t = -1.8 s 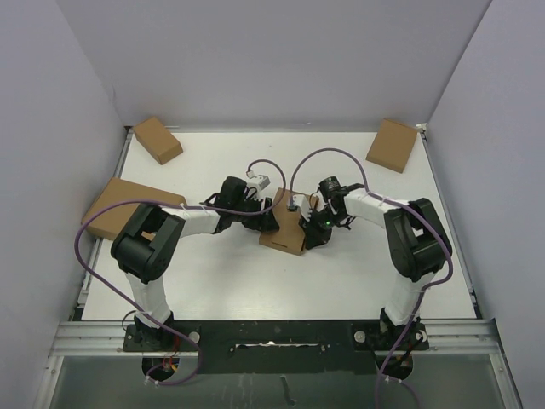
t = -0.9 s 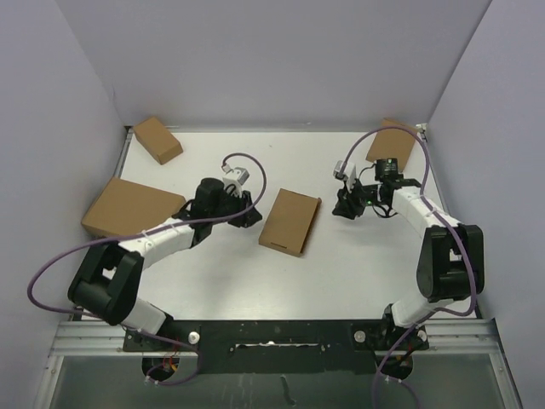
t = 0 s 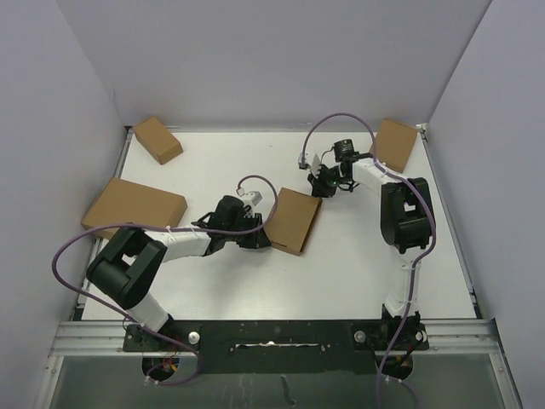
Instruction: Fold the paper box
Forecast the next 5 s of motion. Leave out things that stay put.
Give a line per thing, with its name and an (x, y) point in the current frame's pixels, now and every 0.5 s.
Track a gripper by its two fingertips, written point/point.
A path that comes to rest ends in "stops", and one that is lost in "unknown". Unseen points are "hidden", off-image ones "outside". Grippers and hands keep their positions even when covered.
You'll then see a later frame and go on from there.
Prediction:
brown cardboard box with slot and flaps: (292, 221) (295, 228) (294, 237) stops
robot's left gripper: (265, 243)/(270, 243) (255, 230)/(261, 230) (261, 217)/(268, 218) (247, 203)/(263, 213) (275, 233)/(272, 267) (276, 240)/(271, 263) (278, 238)/(275, 254) (277, 242)/(275, 254) stops
robot's right gripper: (312, 196)/(313, 194) (325, 216)/(325, 215) (327, 252)/(327, 250) (329, 246)/(329, 241) (326, 262)/(322, 251) (326, 264)/(321, 253) (322, 273)/(317, 262) (321, 280)/(314, 269) (319, 281)/(312, 271) (319, 279)/(314, 271) (321, 278)/(317, 271)

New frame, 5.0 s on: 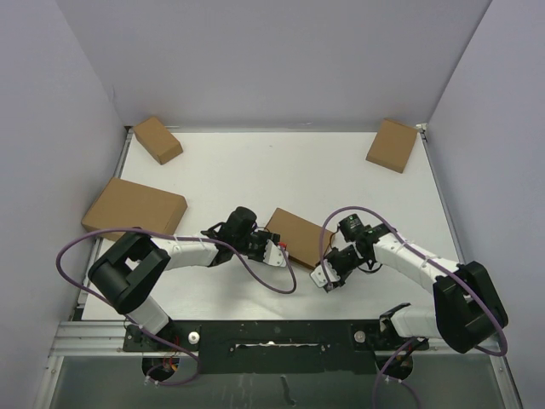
robot's left gripper: (279, 244)/(277, 253) (279, 244)/(277, 254) (279, 244)/(277, 254) (279, 244)/(277, 254) (280, 244)/(277, 257) (280, 244)/(277, 260) (275, 241)/(272, 260) (268, 232)/(267, 255) (268, 237)/(267, 252) stops
robot's right gripper: (321, 278)/(316, 272) (319, 278)/(315, 273) (317, 279)/(314, 275) (318, 276)/(315, 271) (324, 270)/(320, 263) (326, 269)/(323, 262) (326, 269)/(323, 263) (325, 270)/(321, 263) (323, 270)/(318, 261) (320, 267)/(316, 259) (320, 271)/(317, 264)

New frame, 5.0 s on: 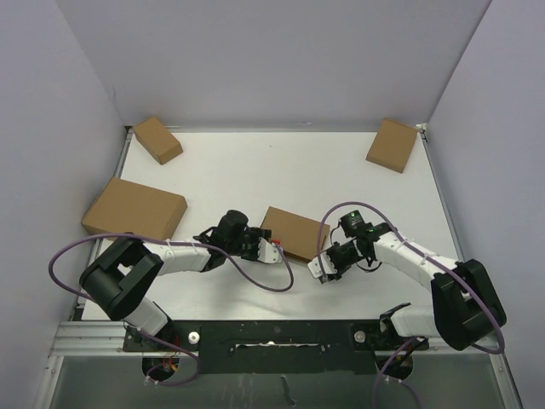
robot's left gripper: (268, 237)/(267, 249) (268, 237)/(267, 249) (268, 238)/(267, 249) (268, 238)/(267, 249) (267, 238)/(266, 249) (268, 238)/(267, 249) (270, 239)/(268, 250) (271, 240)/(269, 251) (271, 233)/(270, 257) (238, 196)/(254, 204) (240, 253)/(260, 244)
robot's right gripper: (320, 271)/(317, 265) (320, 271)/(317, 266) (316, 270)/(315, 268) (312, 273)/(311, 271) (311, 271)/(309, 269) (311, 269)/(310, 267) (314, 265)/(311, 262) (317, 257)/(314, 251) (330, 245)/(329, 239) (334, 229)/(335, 221) (330, 209)/(331, 206)

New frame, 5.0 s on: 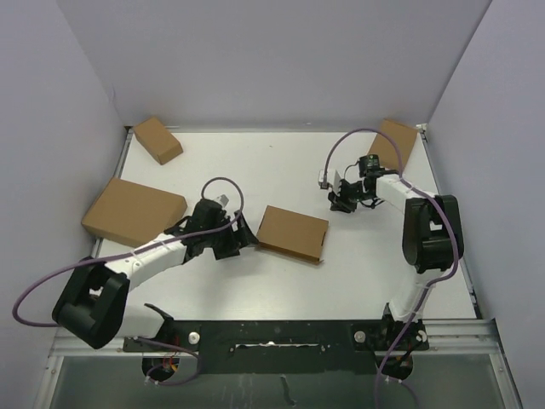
robot's left gripper: (238, 252)/(258, 243) (255, 247)/(274, 234) (260, 232)/(279, 225) (270, 256)/(283, 271) (286, 270)/(290, 289) (297, 268)/(299, 278) (298, 271)/(299, 280) (298, 273)/(299, 278) (297, 275)/(297, 279) (297, 275)/(297, 277) (296, 273)/(296, 275)
robot's right gripper: (331, 209)/(331, 205) (326, 234)/(326, 231) (327, 254)/(326, 248) (322, 245)/(320, 227) (324, 236)/(328, 224) (323, 233)/(329, 223) (323, 233)/(329, 223) (323, 233)/(328, 223) (323, 233)/(328, 223) (321, 236)/(326, 227) (321, 239)/(325, 233)

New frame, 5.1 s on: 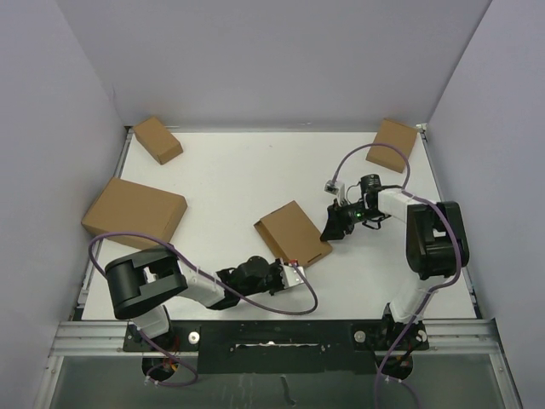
robot's left gripper: (295, 272)/(296, 274) (293, 271)/(294, 273) (291, 270)/(292, 271) (290, 268)/(291, 270) (290, 267)/(290, 269) (289, 267)/(289, 268) (288, 267)/(289, 268) (289, 267)/(290, 268) (291, 265)/(292, 266) (292, 264)/(293, 265) (279, 243)/(293, 256)

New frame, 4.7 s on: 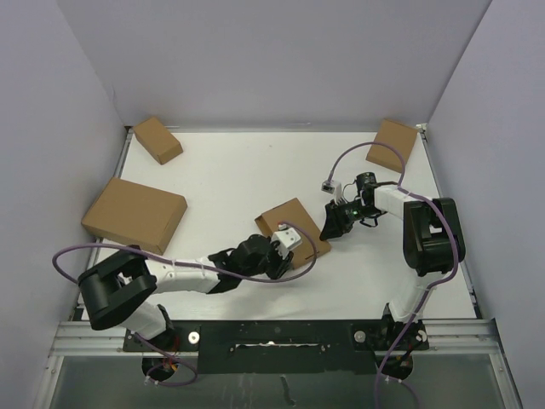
robot's left gripper: (289, 258)/(293, 264) (258, 211)/(279, 214) (253, 262)/(277, 253) (271, 271)/(292, 258) (284, 268)/(293, 261) (289, 264)/(293, 261) (253, 245)/(276, 231) (244, 225)/(263, 213) (258, 218)/(265, 213) (261, 215)/(264, 212) (258, 226)/(268, 218)

